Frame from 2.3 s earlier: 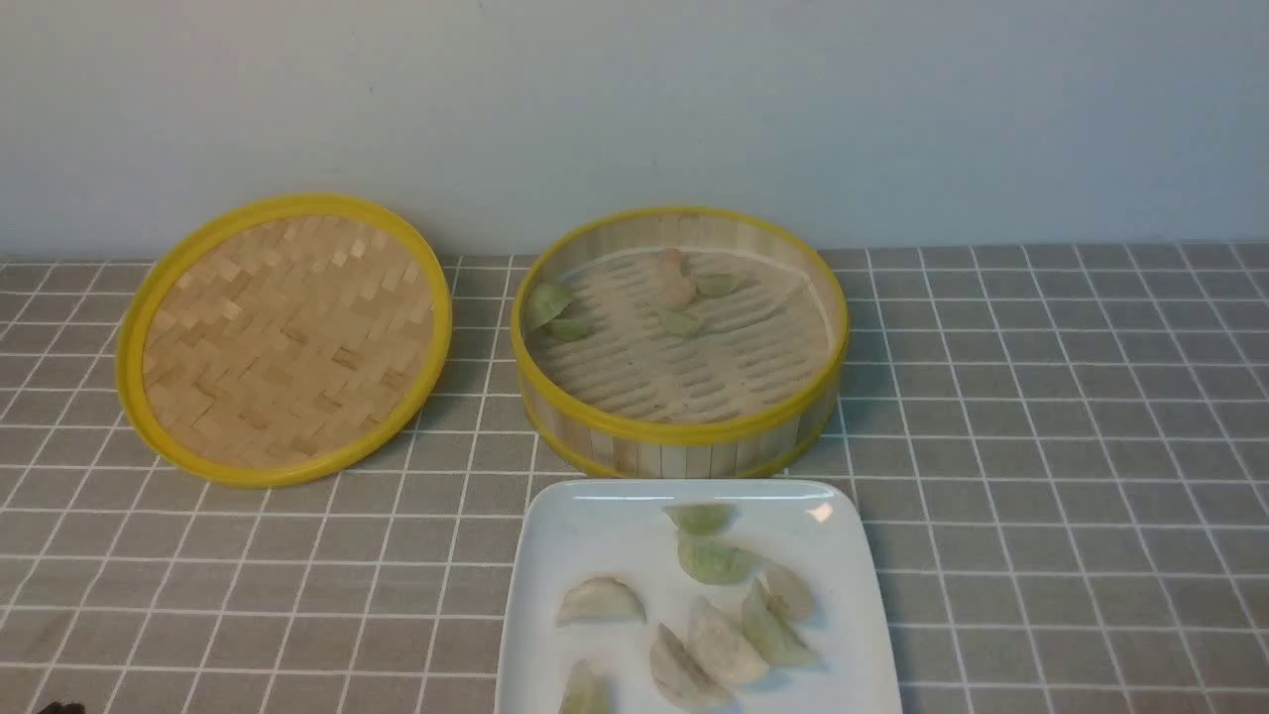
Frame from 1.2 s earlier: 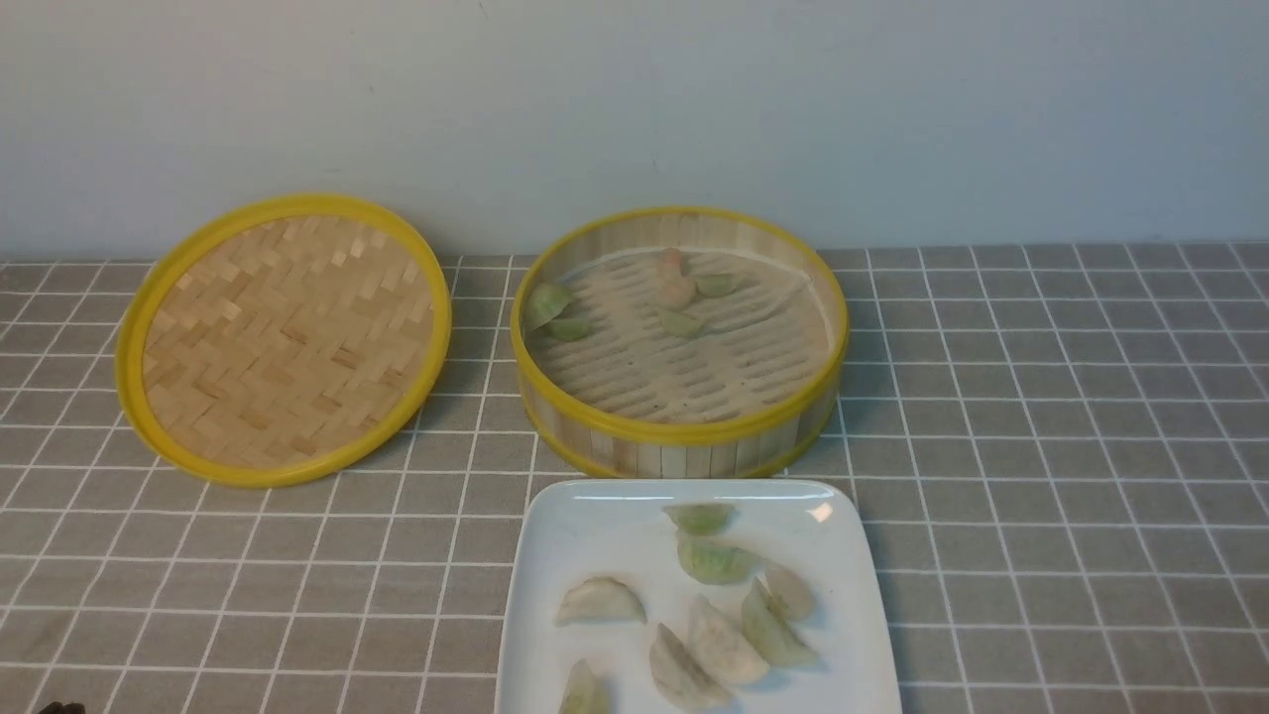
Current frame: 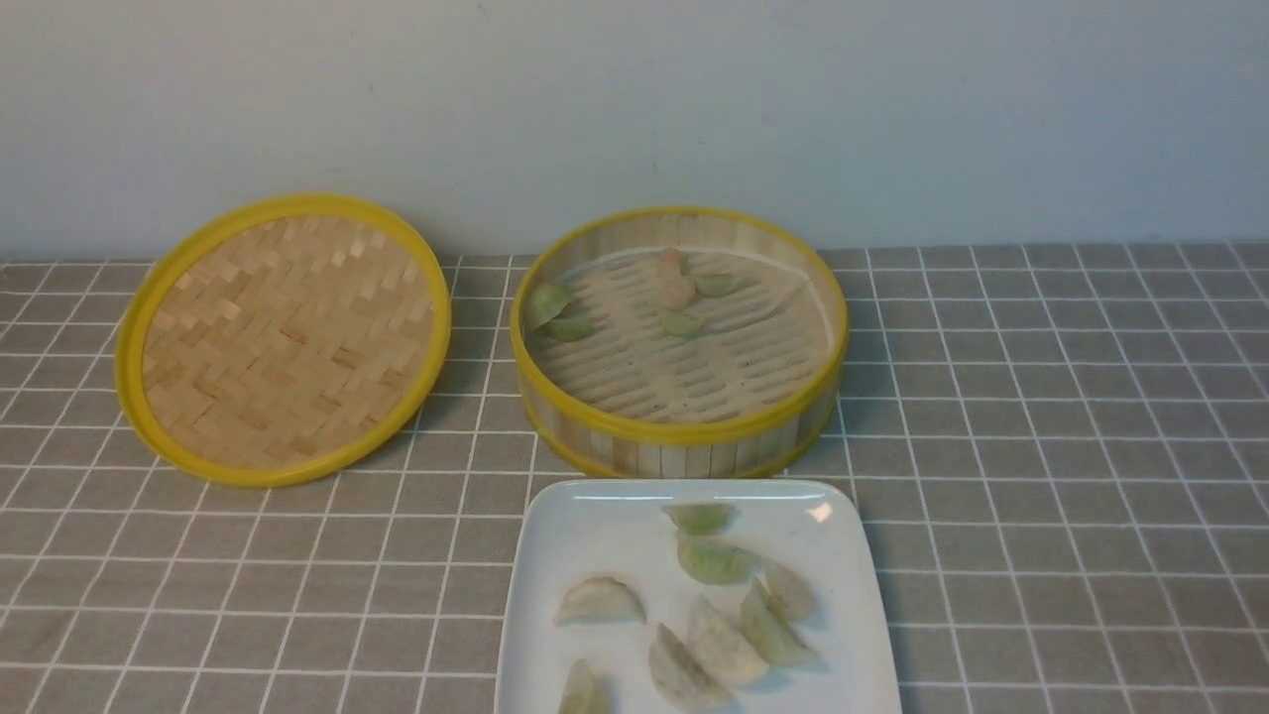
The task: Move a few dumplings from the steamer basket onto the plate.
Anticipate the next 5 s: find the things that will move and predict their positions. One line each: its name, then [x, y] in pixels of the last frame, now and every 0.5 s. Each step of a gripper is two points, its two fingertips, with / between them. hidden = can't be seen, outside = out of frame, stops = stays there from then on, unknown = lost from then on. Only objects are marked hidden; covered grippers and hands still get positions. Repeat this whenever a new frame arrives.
green dumpling: [549, 303] [549, 303] [549, 303] [549, 303] [549, 303] [549, 303] [595, 318] [640, 333] [644, 339] [642, 279] [638, 337]
green dumpling: [571, 327] [571, 327] [571, 327] [571, 327] [571, 327] [571, 327] [632, 330] [692, 333] [694, 352] [696, 366] [696, 367]
pale green dumpling: [680, 321] [680, 321] [680, 321] [680, 321] [680, 321] [680, 321] [693, 325] [706, 329] [706, 329] [706, 329] hidden
robot's left gripper: outside [208, 324]/[208, 324] [430, 278]/[430, 278] [552, 246]/[555, 248] [545, 270]/[583, 302] [549, 286]/[582, 316] [601, 294]/[621, 312] [647, 285]/[655, 291] [632, 317]/[668, 348] [625, 287]/[633, 292] [659, 190]/[668, 194]
robot's right gripper: outside outside outside [1265, 495]/[1266, 495] [1255, 493]/[1256, 493] [1255, 493]/[1256, 493] [1255, 492]/[1256, 492] [1255, 490]/[1255, 491] [1238, 487]/[1238, 487] [1237, 491]/[1238, 491] [1227, 495]/[1228, 495]

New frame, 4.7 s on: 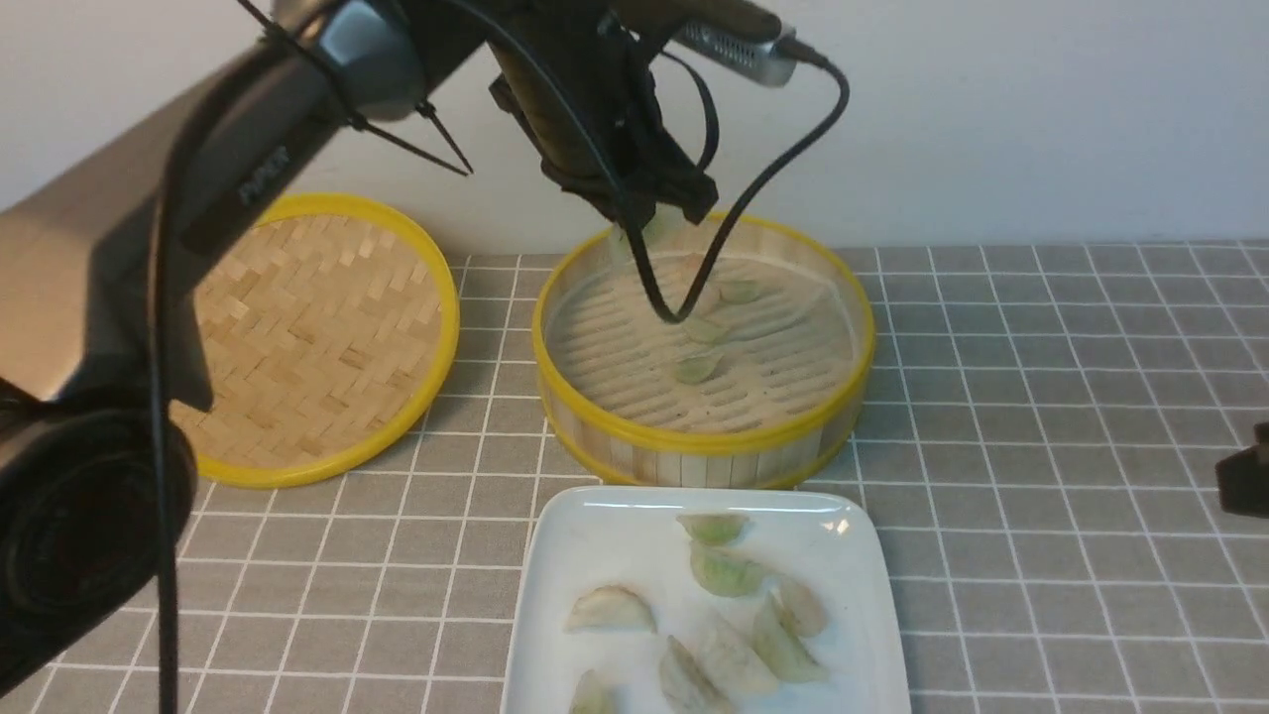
green dumpling: [638, 236] [638, 404] [638, 538] [635, 543] stops
green dumpling: [696, 367] [696, 367] [696, 367] [696, 367] [696, 367] [698, 352] [703, 326] [710, 286] [798, 411] [807, 540] [795, 561]
robot's left gripper: [629, 213]/[637, 218] [649, 256]/[658, 261] [637, 522]/[645, 527] [627, 486]/[662, 506] [402, 314]/[402, 314] [252, 418]/[252, 418] [234, 415]/[234, 415] [234, 415]/[234, 415] [235, 414]/[235, 414] [240, 404]/[240, 404] [240, 404]/[240, 404]
robot's right gripper: [1237, 491]/[1238, 491] [1215, 498]/[1216, 498] [1209, 487]/[1209, 487] [1099, 311]/[1099, 311] [842, 245]/[856, 243] [678, 354]/[726, 335] [689, 375]/[705, 369] [681, 268]/[691, 265] [774, 441]/[784, 436] [770, 527]/[785, 518] [735, 329]/[787, 310]

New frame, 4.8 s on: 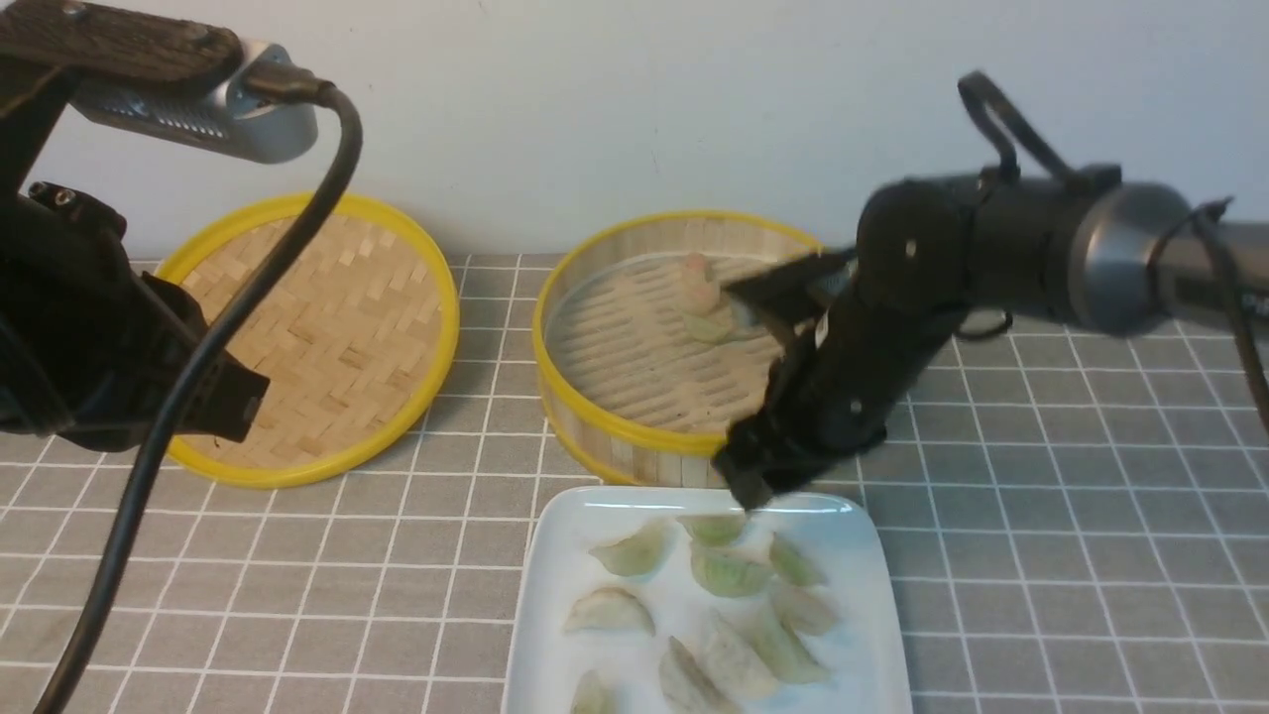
pale green dumpling: [706, 329] [706, 329] [706, 329] [762, 412] [805, 524] [797, 706] hidden hidden hidden hidden hidden
robot's left gripper: [240, 404]/[240, 404] [240, 404]/[240, 404] [238, 408]/[238, 408] [235, 416]/[235, 416] [236, 416]/[236, 416] [238, 417]/[238, 417] [240, 420]/[240, 420] [256, 399]/[256, 399] [244, 405]/[244, 405] [41, 500]/[41, 500] outside
robot's right gripper: [753, 508]/[797, 485] [714, 300]/[760, 280] [698, 333]/[719, 324] [711, 231]/[735, 223] [830, 607]/[857, 591] [788, 688]/[839, 652] [942, 479]/[944, 478] outside outside stops

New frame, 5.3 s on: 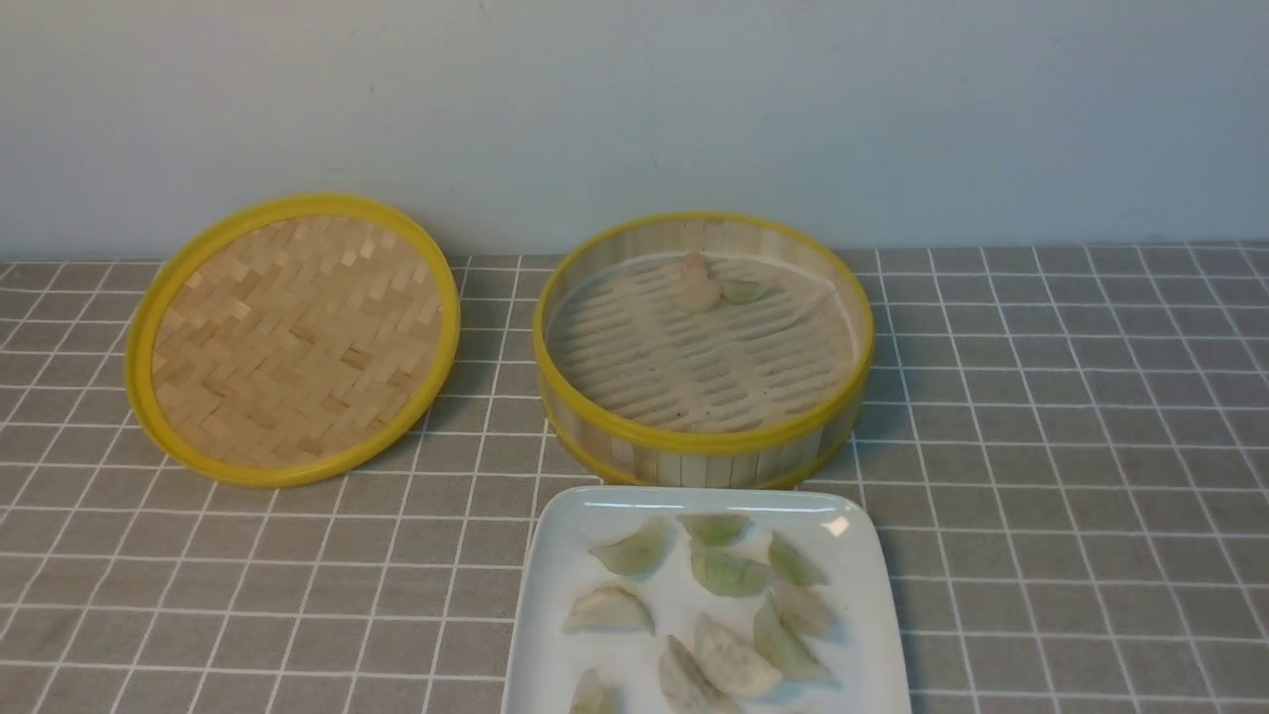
robot's left gripper: outside [53, 650]/[53, 650] outside stops

